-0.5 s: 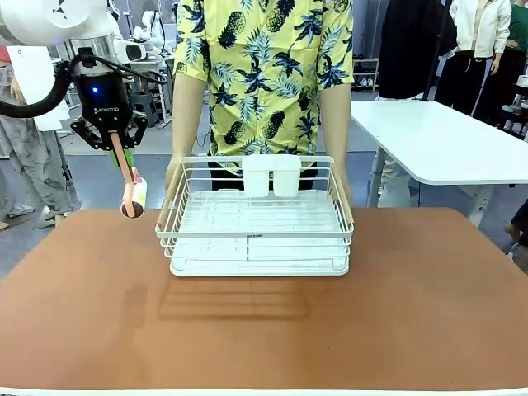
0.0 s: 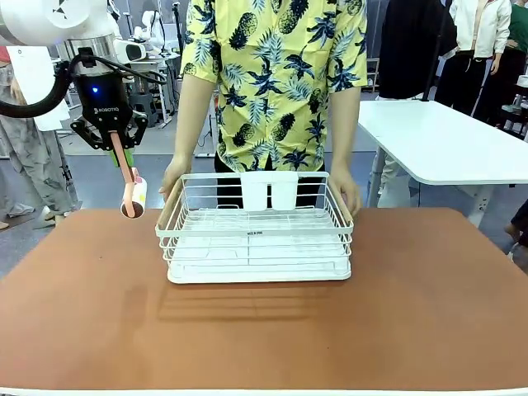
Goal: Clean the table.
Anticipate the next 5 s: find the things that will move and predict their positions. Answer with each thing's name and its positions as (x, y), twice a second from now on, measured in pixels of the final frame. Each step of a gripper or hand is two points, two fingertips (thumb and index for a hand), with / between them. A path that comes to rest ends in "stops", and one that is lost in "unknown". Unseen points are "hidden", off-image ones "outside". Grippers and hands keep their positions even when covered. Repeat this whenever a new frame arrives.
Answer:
pink lint roller: (130, 184) (130, 184) (130, 184) (129, 184) (125, 187) (121, 198) (120, 211) (121, 220) (122, 229) (122, 234) (122, 239)
hand on the left: (177, 186)/(165, 201) (196, 188)/(187, 202) (215, 189)/(208, 203) (217, 187)/(212, 200) (197, 182)/(194, 194) (197, 180)/(194, 192) (210, 183)/(206, 195) (209, 183)/(207, 195) (209, 184)/(207, 196) (204, 184)/(202, 195) (199, 183)/(197, 195)
hand on the right: (339, 192)/(351, 215) (331, 191)/(339, 211) (323, 190)/(327, 206) (309, 186)/(311, 200) (290, 180)/(293, 194) (286, 178)/(289, 193) (295, 181)/(297, 196) (294, 181)/(296, 196) (293, 181)/(295, 196) (289, 181)/(291, 195) (286, 181)/(288, 195)
robot's left gripper: (129, 164)/(120, 165) (129, 164)/(120, 165) (129, 164)/(120, 165) (130, 164)/(120, 165) (117, 165)/(108, 168) (119, 181)/(113, 187) (111, 199)/(107, 205) (117, 208)/(114, 214) (117, 214)/(113, 223) (119, 212)/(107, 238) (116, 222)/(102, 253)

